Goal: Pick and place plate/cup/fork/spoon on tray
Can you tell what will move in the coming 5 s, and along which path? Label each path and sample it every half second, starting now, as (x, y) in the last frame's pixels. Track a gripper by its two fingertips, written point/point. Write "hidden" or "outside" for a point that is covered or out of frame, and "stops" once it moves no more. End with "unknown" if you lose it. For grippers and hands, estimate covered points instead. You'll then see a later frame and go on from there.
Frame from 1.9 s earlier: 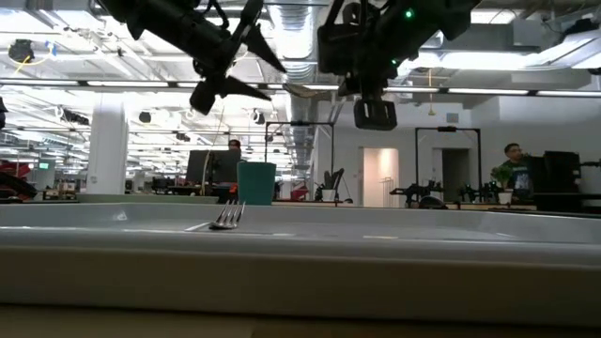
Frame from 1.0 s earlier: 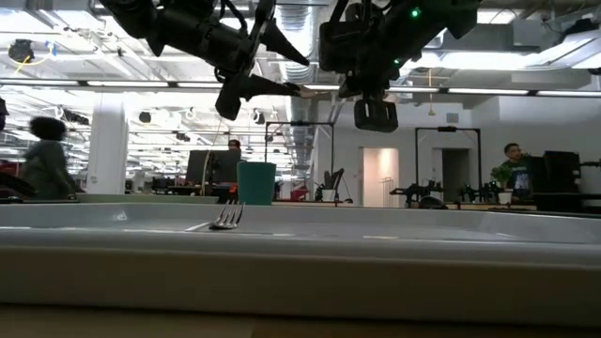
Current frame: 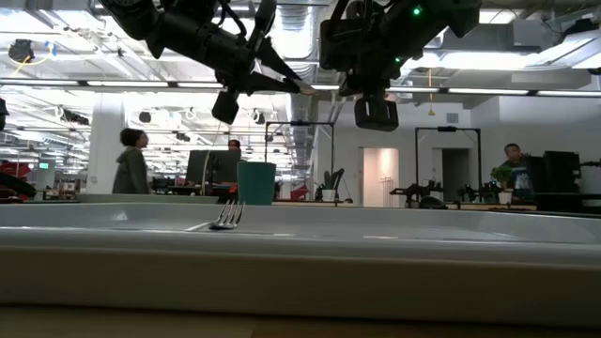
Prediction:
metal spoon with orange-tipped handle: (328, 91) (328, 91) (329, 91) (334, 110) (302, 95) (148, 171) (125, 184) (104, 196) (130, 201) (131, 202) (131, 207)
robot's left gripper: (300, 89)/(302, 83) (299, 90)/(300, 88) (299, 91)/(300, 89) (290, 107)/(291, 106) (265, 105)/(265, 105) (174, 138)/(174, 138) (150, 151)/(150, 151) (153, 166)/(153, 166) (170, 174)/(170, 174) (171, 179)/(171, 179) (165, 194)/(165, 194)
robot's right gripper: (343, 94)/(343, 93) (342, 94)/(342, 93) (338, 104)/(342, 85) (364, 78)/(376, 57) (430, 79)/(438, 74) (444, 101)/(451, 94) stops

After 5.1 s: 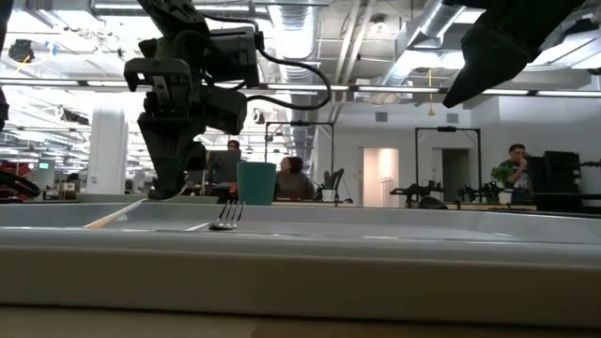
metal spoon with orange-tipped handle: (131, 207) (144, 210) (115, 215) (117, 191) (119, 186) (122, 186) (125, 208) (132, 214) (138, 218) (141, 217) (145, 217)
metal fork: (220, 220) (220, 220) (219, 220) (206, 220) stops
robot's left gripper: (171, 195)/(171, 195) (180, 199)/(180, 199) (186, 207)/(186, 207) (195, 180)/(195, 180) (189, 165)/(189, 165) (186, 173)/(186, 173) (170, 197)/(170, 197) (159, 207)/(161, 205) (159, 209)/(165, 201) (164, 196)/(170, 189) (152, 146)/(163, 141)

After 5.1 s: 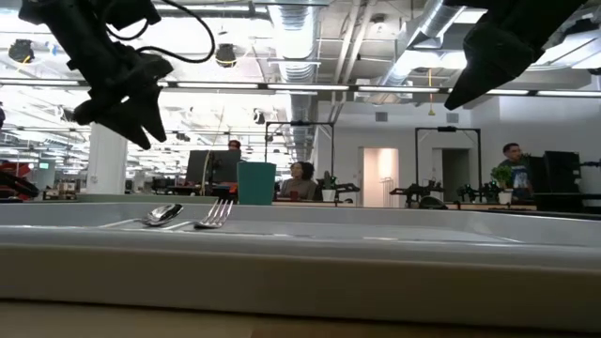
pale green plate: (146, 202) (145, 201) (143, 201) (128, 195) (111, 192) (90, 182) (108, 175) (157, 122) (221, 82) (270, 45) (284, 33)
robot's left gripper: (151, 147)/(163, 141) (136, 181)/(146, 187) (121, 206)/(125, 216) (118, 216)/(118, 216) (124, 200)/(124, 200) (109, 184)/(109, 184) (126, 174)/(126, 174) (172, 124)/(172, 124) (216, 81)/(216, 81) (249, 44)/(249, 44) (216, 2)/(216, 2)

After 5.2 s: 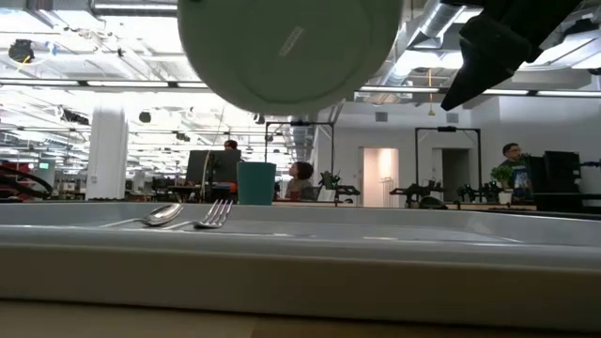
pale green plate: (290, 28) (292, 74) (316, 94) (350, 113) (383, 135) (408, 151) (421, 153) (423, 162) (423, 193) (423, 212) (423, 212)
robot's left gripper: outside (168, 94)/(168, 94) (204, 86)/(204, 86) (230, 107)/(230, 107) (240, 142)/(240, 142) (235, 158)/(235, 158) (229, 178)/(229, 178) (209, 182)/(209, 182) (206, 182)/(203, 183) (225, 176)/(188, 187) (225, 160)/(190, 168)
robot's right gripper: (442, 106)/(448, 102) (445, 111)/(451, 107) outside outside/(494, 9) (495, 19)/(497, 30) stops

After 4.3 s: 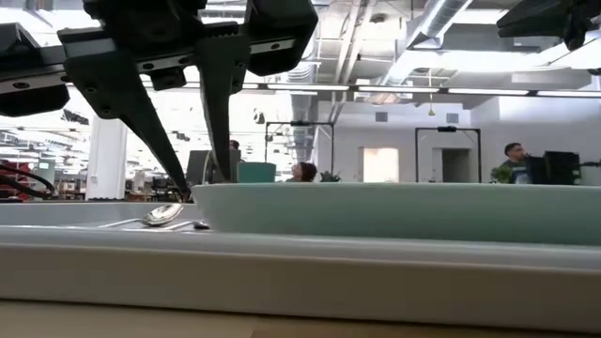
teal cup: (256, 185) (256, 185) (256, 185) (256, 185) (256, 185) (256, 185) (256, 185) (256, 185) (256, 185) (252, 184) (267, 163)
robot's left gripper: (219, 178)/(188, 187) (227, 174)/(191, 184) (211, 124)/(181, 126) (253, 66)/(242, 63) (242, 83)/(239, 83) (240, 84)/(246, 86) (235, 117)/(248, 117) (240, 158)/(255, 157) (237, 167)/(250, 166) (237, 171)/(243, 171) (246, 166)/(246, 166)

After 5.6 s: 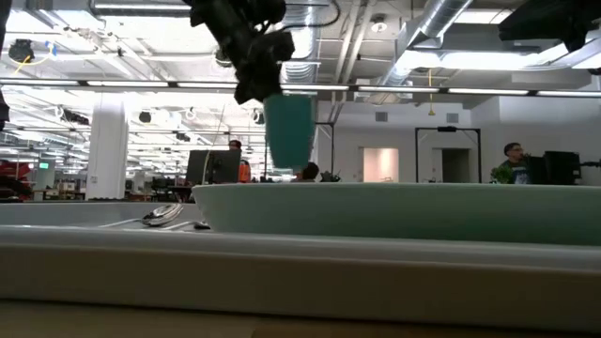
teal cup: (289, 131) (333, 111) (377, 124) (377, 144) (379, 157) (393, 173) (397, 176) (403, 178) stops
robot's left gripper: (283, 118)/(283, 118) (322, 86)/(322, 86) (364, 104)/(364, 104) (372, 117)/(372, 117) (370, 123)/(370, 123) (383, 146)/(383, 146) (388, 149)/(388, 149) (389, 148)/(394, 144) (394, 128)/(404, 118) (404, 2)/outside outside
robot's right gripper: (497, 25)/(498, 35) (497, 25)/(498, 35) (497, 24)/(498, 35) (497, 24)/(498, 35) (497, 24)/(498, 35) (497, 26)/(499, 37) (497, 30)/(499, 40) (497, 30)/(499, 40) (497, 30)/(499, 40) (504, 34)/(504, 46) (510, 16)/(507, 32)

